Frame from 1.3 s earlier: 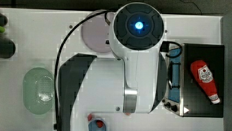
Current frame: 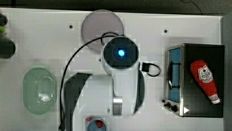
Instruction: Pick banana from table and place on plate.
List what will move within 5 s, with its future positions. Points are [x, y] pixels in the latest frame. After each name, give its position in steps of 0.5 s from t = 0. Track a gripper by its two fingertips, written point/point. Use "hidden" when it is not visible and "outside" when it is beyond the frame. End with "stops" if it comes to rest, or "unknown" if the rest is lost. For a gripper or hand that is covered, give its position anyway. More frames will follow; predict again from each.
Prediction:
gripper: [123, 77]/[111, 60] [121, 83]/[112, 70] [119, 80]/[109, 68] [120, 86]/[109, 75] [113, 82]/[106, 76] [114, 77]/[110, 73] [116, 85]/[111, 80] [118, 57]/[111, 51] [109, 37]/[103, 32] [107, 36]/[102, 32] [108, 36]/[101, 30]

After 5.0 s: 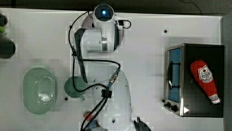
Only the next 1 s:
gripper: [108, 37]/[102, 32] [107, 28]/[94, 18] [111, 37]/[97, 26]

